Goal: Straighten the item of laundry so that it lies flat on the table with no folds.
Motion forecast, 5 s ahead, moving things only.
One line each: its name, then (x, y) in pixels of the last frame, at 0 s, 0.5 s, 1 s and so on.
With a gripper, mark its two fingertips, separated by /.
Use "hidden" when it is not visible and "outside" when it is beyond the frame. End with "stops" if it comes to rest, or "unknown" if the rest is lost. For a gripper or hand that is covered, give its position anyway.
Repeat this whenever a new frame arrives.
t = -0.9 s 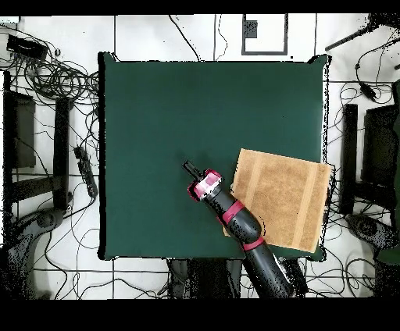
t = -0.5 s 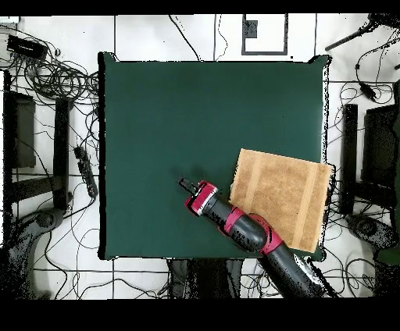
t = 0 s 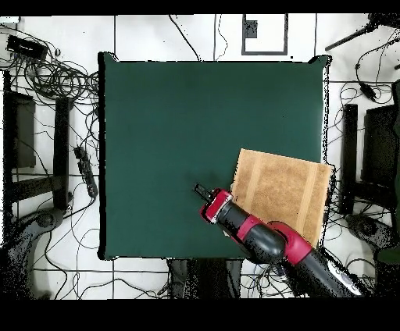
tan towel: (278, 200) (278, 200) (278, 200) (278, 200) (278, 200) (278, 200) (278, 200) (278, 200) (278, 199) (275, 198) (266, 192)
gripper: (195, 188)/(195, 188) (195, 195)/(195, 195) (215, 197)/(215, 197) (239, 196)/(239, 196) (244, 194)/(244, 194) (243, 191)/(243, 191) (243, 190)/(243, 190) (243, 190)/(243, 190) (243, 188)/(243, 188) (241, 185)/(241, 185) (231, 178)/(231, 178)

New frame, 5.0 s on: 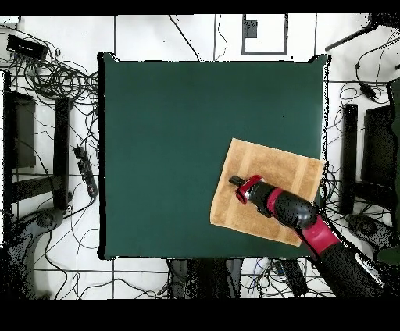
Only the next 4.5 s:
tan towel: (266, 192) (259, 187) (256, 184) stops
gripper: (231, 179)/(231, 179) (224, 174)/(224, 174) (221, 171)/(221, 171) (221, 171)/(221, 171) (223, 171)/(223, 171) (224, 171)/(224, 171) (225, 171)/(225, 171) (240, 177)/(240, 177) (251, 179)/(251, 179) (256, 177)/(256, 177)

